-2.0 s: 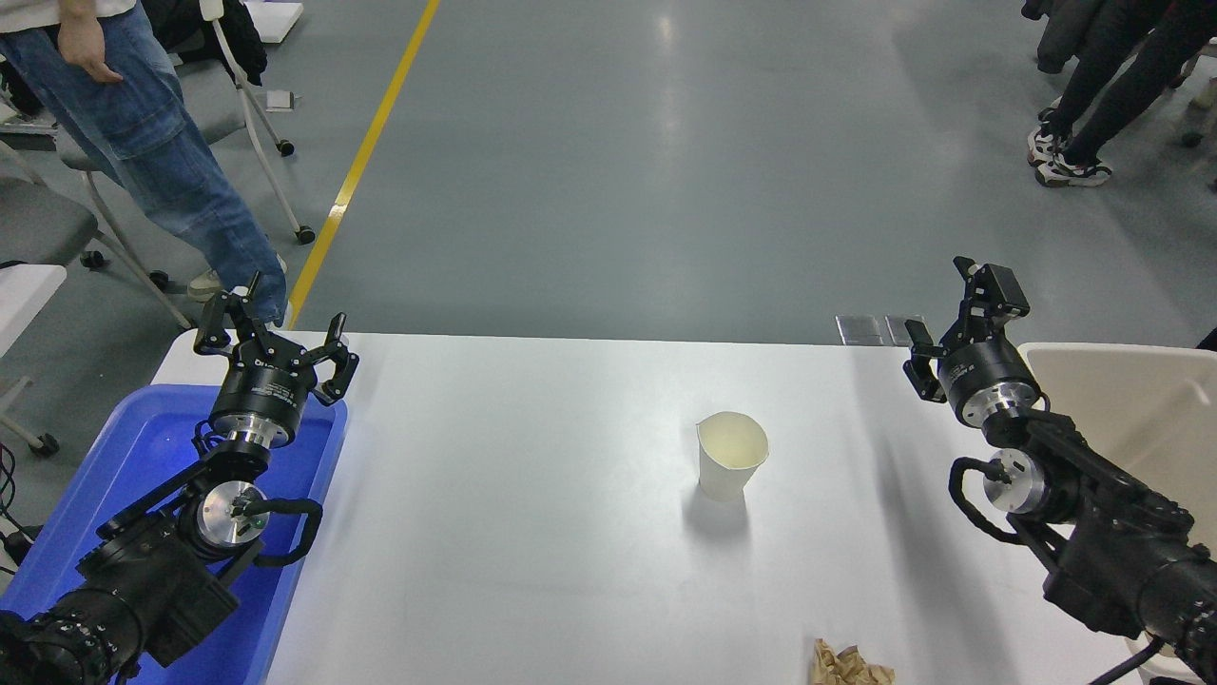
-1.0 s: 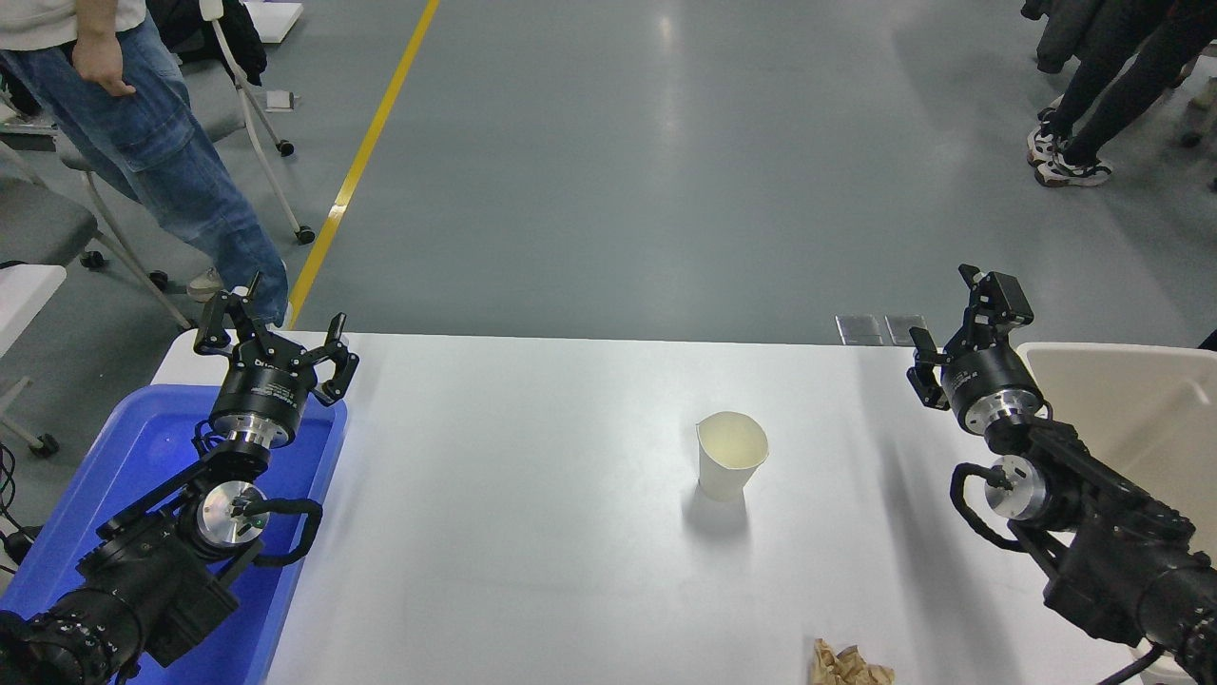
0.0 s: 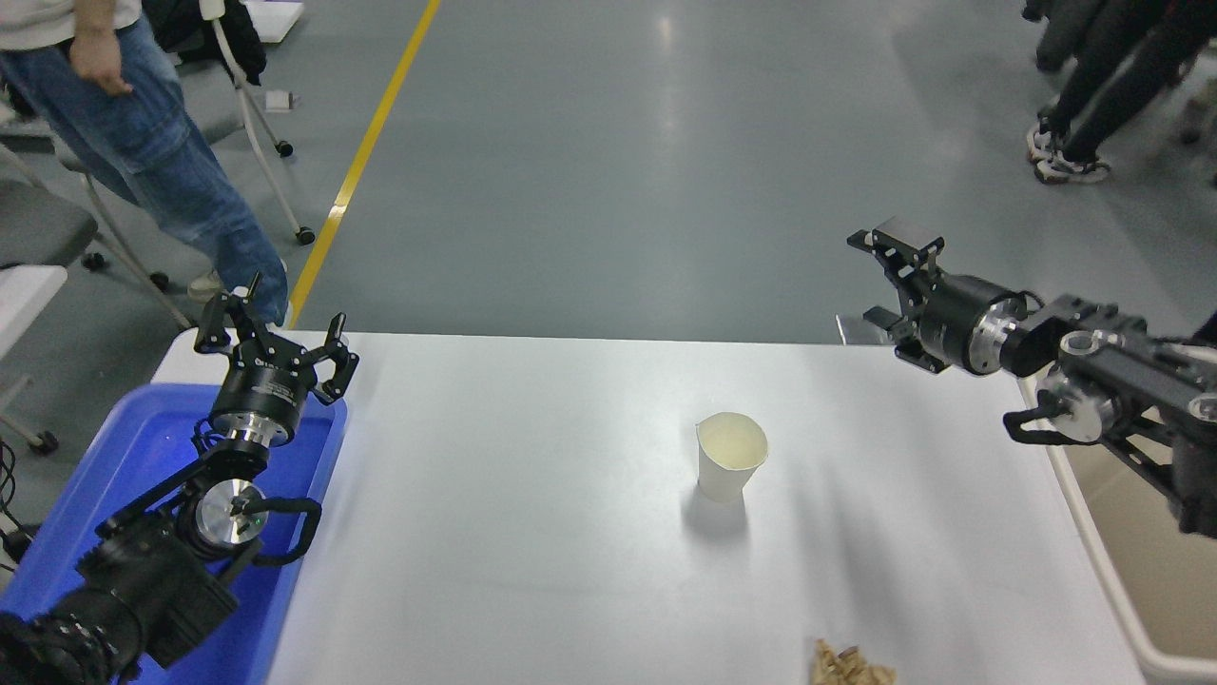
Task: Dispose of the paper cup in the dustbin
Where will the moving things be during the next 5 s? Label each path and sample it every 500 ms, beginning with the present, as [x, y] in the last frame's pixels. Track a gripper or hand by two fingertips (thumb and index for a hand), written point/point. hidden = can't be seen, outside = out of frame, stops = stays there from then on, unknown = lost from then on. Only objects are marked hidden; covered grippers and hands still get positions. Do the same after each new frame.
white paper cup: [730, 455] [730, 455] [730, 455] [730, 455] [730, 455] [726, 455] [713, 445] [729, 359] [761, 301] [865, 278] [1061, 296]
bystander's hand: [118, 74]/[129, 89] [112, 76]/[124, 93] [114, 76]/[127, 91] [112, 76]/[125, 93] [115, 74]/[127, 90] [117, 74]/[129, 89] [102, 68]/[115, 85] [67, 53]/[82, 74] outside outside outside
robot's right gripper: [848, 235]/[863, 302] [750, 342]/[817, 361] [710, 433]/[778, 424] [715, 442]/[783, 434] [739, 441]/[758, 439] [744, 444]/[744, 444] [728, 434]/[728, 434] [747, 341]/[747, 341] [771, 271]/[771, 271] [886, 260]/[886, 260] [1136, 294]/[1136, 294]

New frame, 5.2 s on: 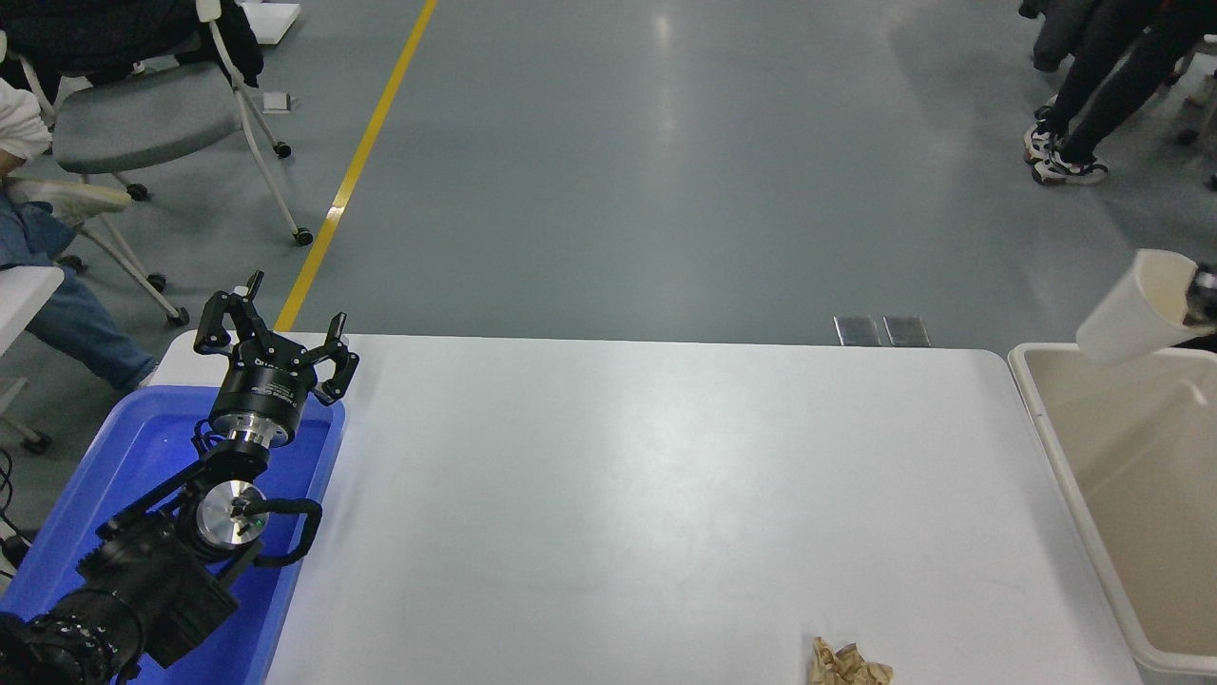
white paper cup: [1143, 306] [1209, 408] [1214, 472] [1212, 508] [1205, 519] hidden hidden hidden hidden hidden hidden
robot's right gripper: [1214, 327]/[1214, 327] outside outside outside outside outside outside [1181, 377]/[1171, 450] [1075, 251]/[1039, 322] [981, 252]/[938, 312] [991, 276]/[949, 333]

